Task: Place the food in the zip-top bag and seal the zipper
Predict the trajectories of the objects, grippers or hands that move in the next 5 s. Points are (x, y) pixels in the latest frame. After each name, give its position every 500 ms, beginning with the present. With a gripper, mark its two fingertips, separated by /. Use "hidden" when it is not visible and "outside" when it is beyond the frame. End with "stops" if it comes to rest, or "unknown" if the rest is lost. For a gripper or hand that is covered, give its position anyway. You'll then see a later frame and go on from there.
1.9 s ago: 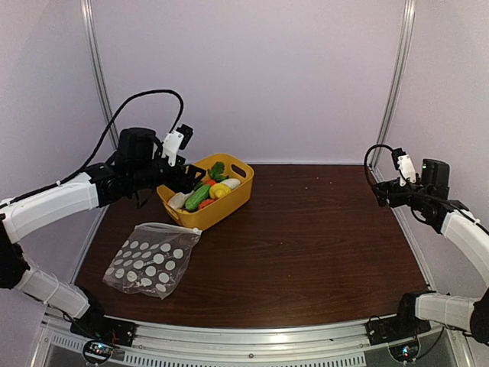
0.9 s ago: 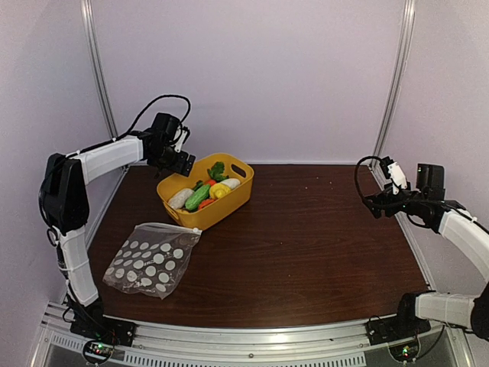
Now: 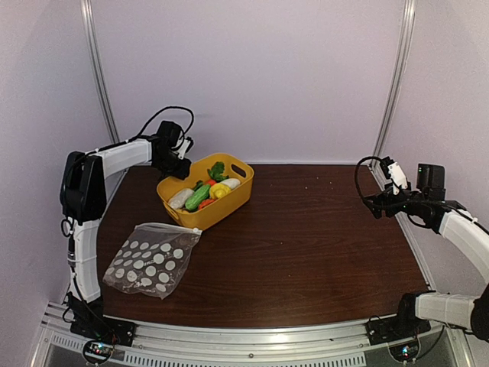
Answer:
yellow plastic basket: (208, 191) (217, 191) (254, 201) (282, 210) (311, 209) (318, 213) stops
yellow toy pepper: (220, 191) (229, 190) (269, 200) (295, 206) (320, 205) (327, 209) stops
light green bumpy gourd: (197, 197) (208, 197) (249, 209) (278, 219) (305, 219) (311, 223) stops
white radish with green leaves: (227, 186) (232, 184) (262, 192) (282, 201) (305, 201) (311, 204) stops
orange toy carrot: (208, 184) (214, 184) (245, 196) (266, 209) (291, 212) (298, 214) stops
orange toy pumpkin: (207, 206) (220, 206) (265, 218) (297, 225) (326, 222) (331, 228) stops
white toy vegetable: (181, 199) (192, 199) (231, 212) (258, 224) (287, 227) (295, 229) stops
dark green cucumber: hidden hidden (279, 205) (308, 211) (333, 207) (338, 211) stops
robot's left gripper: (179, 172)/(188, 175) (190, 174)/(191, 174) (229, 189)/(229, 189) (248, 200)/(248, 200) (276, 206)/(276, 206) (274, 197)/(290, 190) (175, 181)/(202, 175) (121, 244)/(150, 235) (115, 250)/(138, 235) (124, 235)/(144, 218) (149, 230)/(167, 215)
robot's right gripper: (363, 199)/(384, 187) (363, 199)/(385, 187) (364, 199)/(385, 187) (364, 200)/(386, 188) (365, 200)/(387, 188) (365, 200)/(387, 188) (343, 199)/(360, 182) (303, 201)/(314, 181) (308, 203)/(319, 182) (308, 207)/(320, 186) (308, 211)/(320, 189)

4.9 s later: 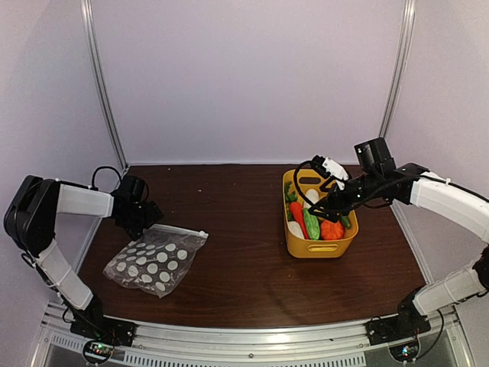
clear polka-dot zip-top bag: (156, 258) (178, 254) (187, 250) (187, 250) (187, 250) (186, 249) (186, 242) (208, 208) (215, 203) (217, 207) (212, 203)
robot's left gripper: (143, 232)/(161, 217) (203, 219)/(218, 209) (216, 184)/(237, 181) (213, 221)/(229, 226) (216, 227)/(228, 232) (214, 235)/(222, 239) (215, 229)/(215, 229) (203, 167)/(203, 167) (213, 174)/(213, 174) (222, 181)/(222, 181) (205, 175)/(205, 175)
robot's right gripper: (308, 211)/(320, 190) (308, 211)/(320, 190) (307, 211)/(320, 191) (317, 199)/(335, 184) (316, 200)/(335, 185) (316, 201)/(335, 186) (317, 200)/(336, 185) (299, 174)/(315, 160) (255, 157)/(272, 151) (238, 177)/(256, 175) (247, 188)/(248, 188)

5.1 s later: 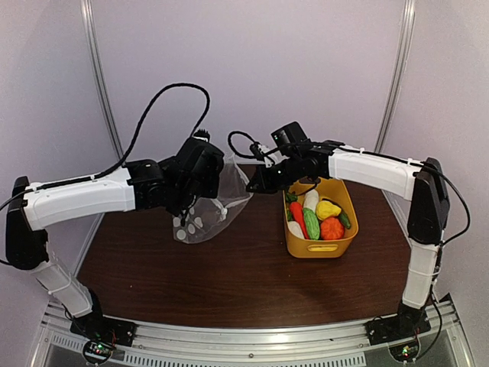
clear polka-dot zip-top bag: (212, 203) (213, 200) (225, 197) (220, 185) (212, 180) (235, 205) (233, 208) (233, 207) (234, 206) (241, 203) (246, 200)
yellow toy pepper: (328, 210) (328, 210) (328, 210) (328, 210) (328, 210) (328, 210) (328, 210) (328, 210) (327, 196) (299, 170) (267, 155)
robot's left gripper: (203, 173)/(203, 173) (201, 169)/(201, 169) (215, 170)/(215, 170) (217, 163)/(217, 163) (210, 157)/(210, 157) (234, 185)/(234, 185) (234, 190)/(234, 190) (233, 188)/(233, 188) (233, 188)/(233, 188) (238, 178)/(238, 178) (240, 175)/(240, 175)
robot's right gripper: (249, 189)/(249, 189) (254, 188)/(254, 188) (270, 165)/(281, 165) (317, 187)/(328, 175) (321, 192)/(335, 173) (326, 197)/(333, 181) (330, 212)/(336, 198) (333, 217)/(337, 208) (335, 203)/(339, 196) (320, 171)/(324, 165) (279, 162)/(281, 159)

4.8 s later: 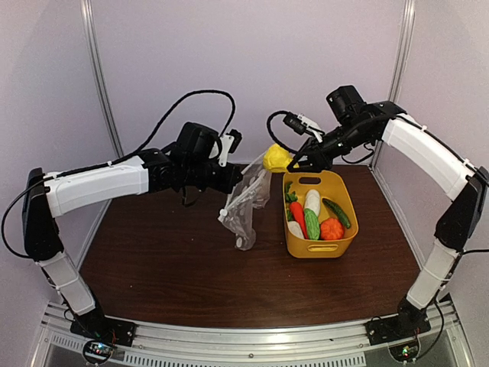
clear polka-dot zip-top bag: (246, 200) (243, 199) (235, 195) (229, 193) (239, 193) (236, 185) (230, 189) (225, 194) stops
yellow toy pepper: (277, 159) (259, 156) (254, 170) (248, 187) (226, 215) (229, 212) (221, 215) (212, 218) (208, 219) stops
light green bumpy gourd: (312, 225) (312, 225) (312, 225) (312, 225) (312, 225) (312, 225) (312, 225) (312, 225) (312, 225) (314, 215) (313, 185)
robot's left gripper: (240, 177)/(240, 177) (237, 172)/(237, 172) (231, 162)/(231, 162) (240, 167)/(240, 167) (234, 170)/(234, 170) (216, 156)/(216, 156) (214, 171)/(214, 171) (217, 174)/(217, 174) stops
robot's right gripper: (291, 169)/(293, 164) (268, 168)/(271, 167) (263, 182)/(267, 183) (256, 185)/(264, 188) (269, 169)/(275, 171) (307, 188)/(317, 182) (313, 210)/(324, 204) (307, 224)/(319, 217) (306, 224)/(316, 220) (308, 213)/(317, 209) (310, 190)/(318, 185)

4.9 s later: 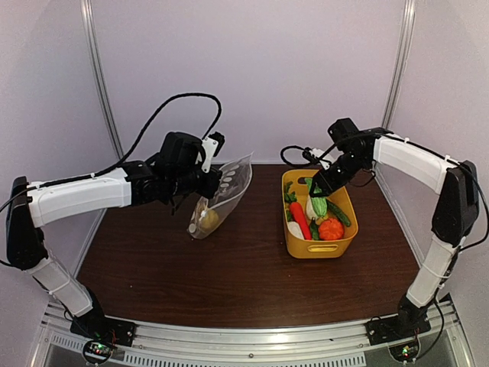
clear polka-dot zip-top bag: (222, 196) (223, 197) (237, 198) (247, 199) (246, 199) (243, 199) (240, 199) (238, 193) (209, 172) (212, 203) (214, 202)
yellow toy pepper: (208, 219) (208, 219) (226, 224) (237, 227) (236, 225) (232, 224) (227, 222) (225, 219) (195, 198) (191, 220) (194, 220)
light green bumpy gourd: (317, 197) (299, 148) (271, 138) (252, 136) (252, 148) (252, 161) (244, 191) (236, 211) (205, 186) (205, 216) (208, 215)
robot's left gripper: (217, 174)/(217, 174) (222, 177)/(222, 177) (232, 169)/(232, 169) (238, 172)/(238, 172) (237, 166)/(237, 166) (235, 164)/(235, 164) (233, 163)/(233, 163) (229, 167)/(229, 167) (198, 143)/(198, 143) (208, 178)/(208, 178) (208, 176)/(208, 176)
robot's right gripper: (311, 195)/(320, 190) (296, 145)/(302, 141) (257, 127)/(262, 124) (250, 132)/(255, 129) (251, 148)/(256, 144) (251, 158)/(255, 152) (248, 171)/(255, 160) (257, 151)/(266, 139) (299, 154)/(310, 147) (305, 194)/(317, 187) (311, 202)/(327, 196)

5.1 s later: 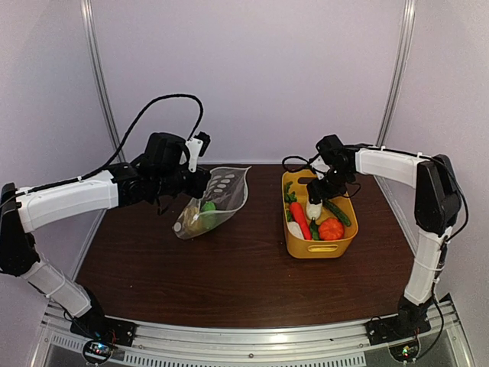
clear polka-dot zip-top bag: (214, 202) (214, 202) (214, 202) (214, 202) (214, 202) (214, 202) (218, 203) (234, 201) (238, 203) (244, 195) (244, 193)
yellow toy pepper: (194, 219) (194, 219) (194, 219) (194, 219) (194, 219) (194, 219) (196, 219) (224, 227) (224, 227) (230, 220) (231, 218)
light green bumpy gourd: (209, 215) (209, 215) (209, 215) (209, 215) (209, 215) (209, 215) (211, 215) (238, 221) (239, 219) (245, 213) (245, 209)
white radish with green leaves: (314, 210) (314, 210) (314, 210) (315, 210) (317, 203) (313, 187) (308, 172) (293, 157) (264, 140) (246, 126) (248, 144)
robot's left gripper: (208, 176)/(208, 176) (208, 176)/(208, 176) (208, 176)/(208, 176) (208, 176)/(208, 176) (208, 176)/(208, 176) (208, 176)/(208, 176) (215, 178)/(215, 178) (223, 174)/(223, 174) (231, 174)/(231, 174) (236, 162)/(236, 162) (230, 152)/(230, 152)
robot's right gripper: (310, 201)/(327, 196) (307, 200)/(323, 199) (309, 201)/(323, 201) (307, 202)/(323, 202) (311, 193)/(325, 193) (308, 178)/(321, 176) (301, 162)/(311, 158) (287, 145)/(295, 141) (261, 130)/(266, 123) (241, 114)/(247, 111) (247, 140)/(253, 135)

